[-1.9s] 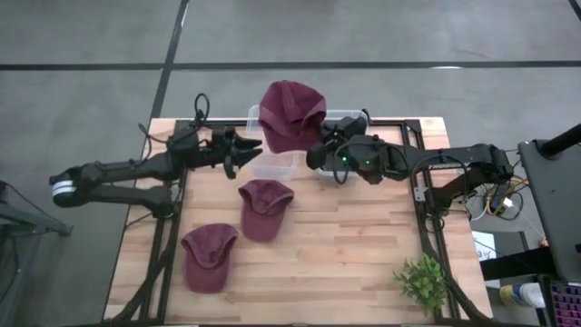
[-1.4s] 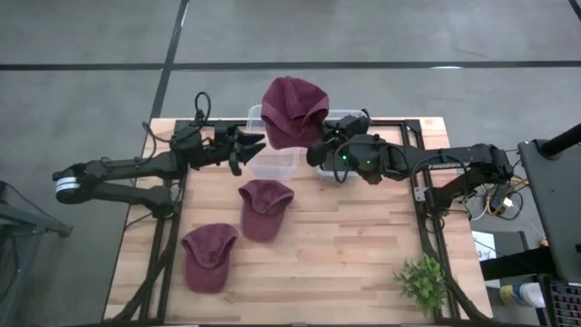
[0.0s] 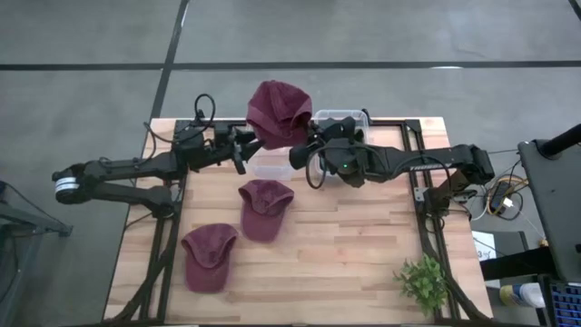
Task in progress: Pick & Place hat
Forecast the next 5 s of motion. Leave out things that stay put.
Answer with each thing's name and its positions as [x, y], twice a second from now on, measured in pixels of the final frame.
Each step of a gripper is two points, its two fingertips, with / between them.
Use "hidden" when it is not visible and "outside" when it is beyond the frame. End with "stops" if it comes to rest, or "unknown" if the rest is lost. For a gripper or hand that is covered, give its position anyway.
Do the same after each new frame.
maroon baseball cap: [280, 114] [276, 114] [268, 122] [267, 123] [268, 122] [270, 124] [273, 128] [275, 132] [277, 135] stops
robot's left gripper: [256, 129]/[258, 137] [254, 126]/[257, 134] [258, 122]/[261, 129] [264, 130]/[264, 130] [262, 130]/[263, 130] [261, 131]/[261, 131] [265, 132]/[265, 132] [266, 138]/[266, 138] [268, 143]/[268, 143] stops
robot's right gripper: [305, 122]/[305, 122] [302, 123]/[302, 123] [293, 129]/[293, 129] [291, 130]/[292, 129] [302, 144]/[308, 138] [313, 140]/[319, 132] [336, 127]/[343, 119] [334, 132]/[340, 124] [331, 138]/[336, 130] stops

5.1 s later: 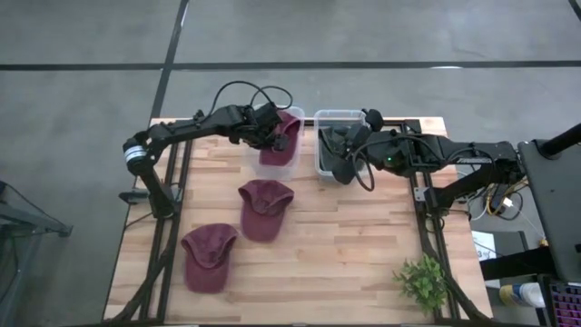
robot's left gripper: [270, 142]/[271, 142] [266, 139]/[273, 140] [259, 126]/[266, 130] [232, 160]/[239, 166] [238, 210]/[244, 213] [237, 209]/[244, 212] [240, 209]/[246, 211] [243, 207]/[249, 209] [248, 211]/[254, 212] [253, 216]/[259, 218] [259, 219]/[259, 219]
robot's right gripper: [330, 140]/[334, 132] [330, 140]/[334, 132] [331, 139]/[335, 132] [348, 139]/[353, 131] [354, 137]/[359, 131] [350, 140]/[355, 134] stops

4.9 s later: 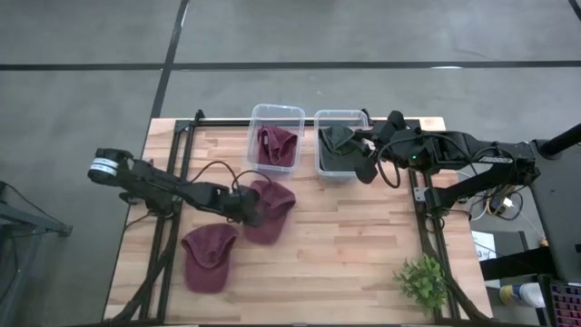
maroon baseball cap: [269, 212] [272, 209] [270, 154] [274, 126] [277, 132] [280, 139] stops
robot's left gripper: [259, 219]/[259, 220] [261, 214]/[261, 214] [258, 164]/[258, 164] [260, 131]/[260, 131] [268, 142]/[268, 142] [269, 142]/[269, 142] [268, 139]/[274, 140] [268, 127]/[277, 129] [236, 160]/[244, 164] [213, 212]/[224, 214] [191, 239]/[204, 241]

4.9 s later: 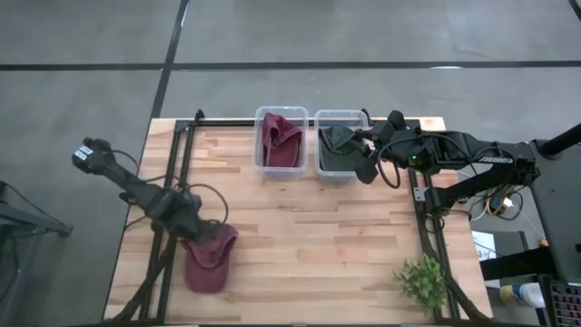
maroon baseball cap: [209, 257] [209, 257] [209, 257] [215, 256] [221, 256] [230, 239] [243, 198] [258, 135] [276, 123] [283, 132] [282, 138]
robot's left gripper: [194, 236]/[206, 238] [184, 250]/[197, 252] [186, 256]/[198, 258] [200, 263]/[211, 263] [205, 261]/[208, 261] [226, 249]/[226, 249] [238, 212]/[238, 212] [241, 132]/[241, 132] [265, 110]/[265, 110] [272, 133]/[272, 133] [272, 136]/[273, 135]

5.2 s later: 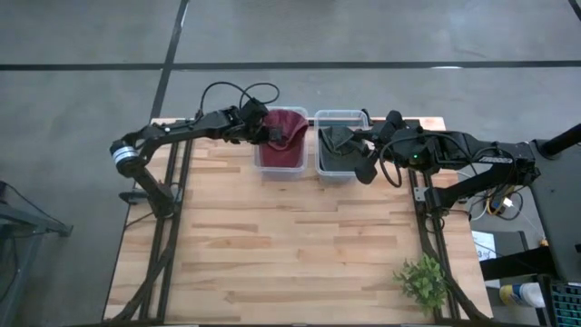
robot's left gripper: [272, 135]/[272, 135] [271, 134]/[273, 134] [270, 131]/[277, 131] [273, 129]/[280, 129] [274, 130]/[281, 131] [275, 131]/[286, 131] [270, 128]/[282, 128] [273, 111]/[284, 115] [277, 132]/[289, 136] [280, 122]/[291, 126] [255, 114]/[266, 120]

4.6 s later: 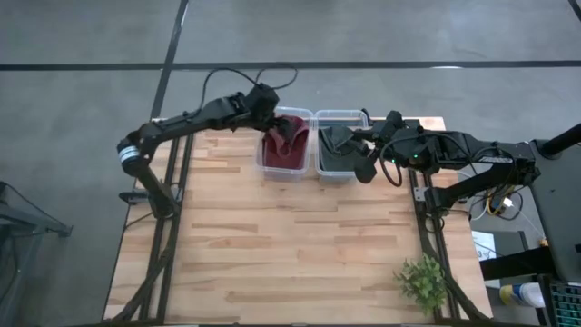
robot's left gripper: [278, 118]/[290, 122] [249, 118]/[259, 124] [236, 154]/[238, 165] [227, 166]/[227, 178] [226, 174]/[226, 185] [229, 178]/[230, 189] stops
robot's right gripper: [348, 141]/[352, 134] [359, 142]/[363, 135] [372, 148]/[376, 141] [377, 156]/[380, 150] [379, 162]/[382, 156] [372, 171]/[375, 166] [362, 186]/[363, 180] stops

